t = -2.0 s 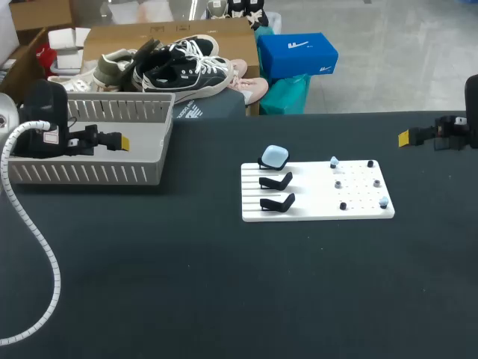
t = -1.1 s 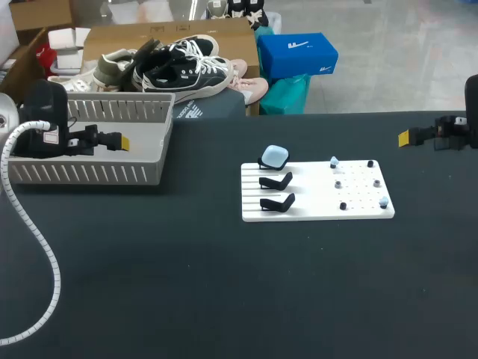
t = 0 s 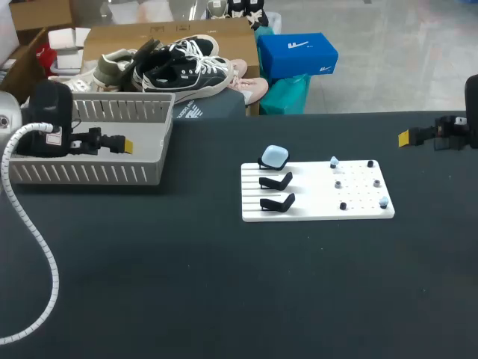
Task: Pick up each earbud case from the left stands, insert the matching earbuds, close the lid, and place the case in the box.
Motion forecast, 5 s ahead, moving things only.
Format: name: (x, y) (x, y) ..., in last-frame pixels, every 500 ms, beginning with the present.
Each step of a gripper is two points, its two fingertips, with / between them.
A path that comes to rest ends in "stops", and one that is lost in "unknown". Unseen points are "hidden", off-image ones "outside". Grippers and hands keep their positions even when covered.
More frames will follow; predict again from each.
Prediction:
robot's left gripper: (96, 151)/(130, 149) (126, 127)/(151, 139) (173, 111)/(183, 138) (206, 118)/(210, 146) (234, 130)/(234, 157) (247, 138)/(247, 162) (255, 145)/(256, 160) (261, 149)/(261, 161) (266, 151)/(267, 164) (269, 153)/(271, 166) (272, 154)/(274, 165)

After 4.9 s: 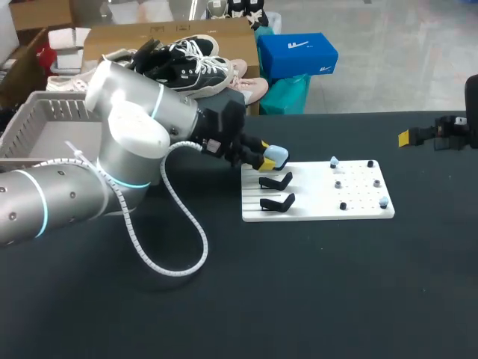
light blue earbud case: (275, 156) (273, 155) (271, 154) (269, 153) (266, 161) (268, 164) (278, 167) (281, 167) (284, 167) stops
robot's left gripper: (271, 153)/(273, 165) (271, 155)/(272, 162) (265, 135)/(266, 143) (268, 153)/(268, 162) (266, 160)/(266, 170) (265, 168)/(267, 177) (280, 167)/(280, 176) (287, 168)/(286, 176) stops
robot's right gripper: (401, 141)/(434, 144) (401, 141)/(434, 144) (401, 141)/(434, 144) (401, 141)/(434, 144) (401, 141)/(434, 144) (401, 141)/(434, 144) (391, 160)/(423, 156) (363, 182)/(393, 169) (326, 184)/(358, 169) (309, 180)/(342, 165) (301, 179)/(335, 165)

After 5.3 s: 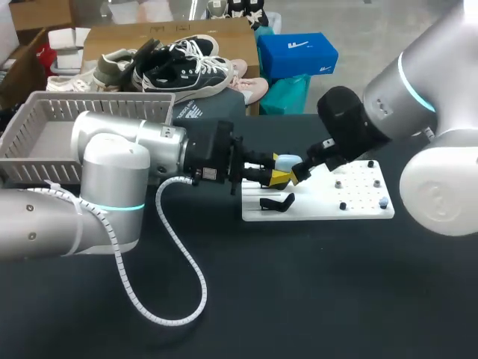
robot's right gripper: (295, 180)/(328, 167) (292, 176)/(325, 163) (293, 172)/(326, 160) (293, 171)/(327, 160) (292, 164)/(326, 152) (316, 154)/(351, 135) (358, 180)/(399, 158) (372, 201)/(407, 184) (374, 208)/(401, 195) (377, 207)/(397, 198) (380, 207)/(396, 200)

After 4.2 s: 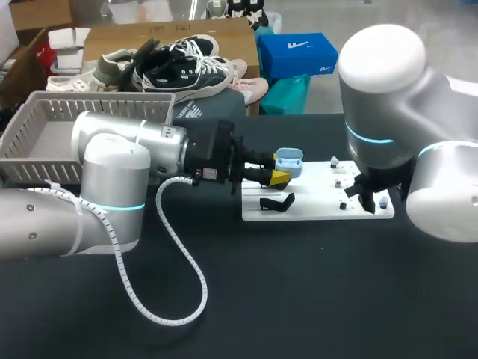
light blue earbud: (383, 201) (383, 201) (383, 201) (383, 201) (384, 199) (385, 190) hidden hidden hidden hidden (311, 149)
robot's right gripper: (375, 208)/(400, 197) (378, 207)/(396, 199) (380, 207)/(395, 201) (381, 207)/(393, 202) (384, 206)/(390, 203) (386, 191)/(393, 189) (366, 171)/(373, 167) (329, 162)/(336, 158) (312, 159)/(319, 155) (313, 157)/(319, 153) (313, 153)/(321, 151)

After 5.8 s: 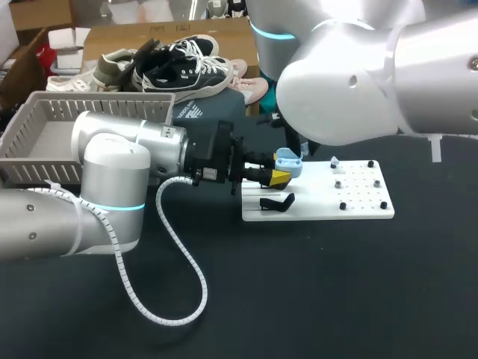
light blue earbud: (304, 150) (305, 153) (301, 154) (297, 154) (295, 154) (294, 155) (294, 156) (294, 158) (295, 160) stops
robot's right gripper: (303, 153)/(311, 151) (304, 156)/(311, 157) (302, 155)/(310, 156) (295, 155)/(303, 156) (294, 156)/(301, 157) (293, 157)/(301, 158) (293, 160)/(300, 160) (293, 161)/(301, 162) (284, 154)/(304, 156) (310, 134)/(335, 141) (333, 139)/(357, 148)

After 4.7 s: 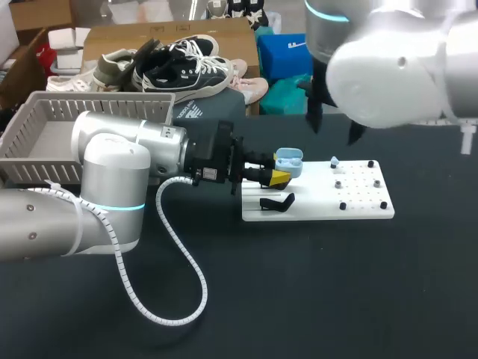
light blue earbud: (334, 161) (334, 161) (334, 161) (334, 161) (334, 161) (334, 161) (334, 161) (334, 161) (336, 157) (341, 146) (347, 135)
robot's right gripper: (321, 132)/(351, 142) (334, 144)/(356, 152) (332, 156)/(352, 163) (330, 158)/(348, 165) (329, 160)/(344, 165) (328, 160)/(341, 165) (330, 161)/(340, 165) (332, 163)/(341, 166) (333, 162)/(339, 164) (339, 149)/(345, 151) (337, 134)/(345, 136)

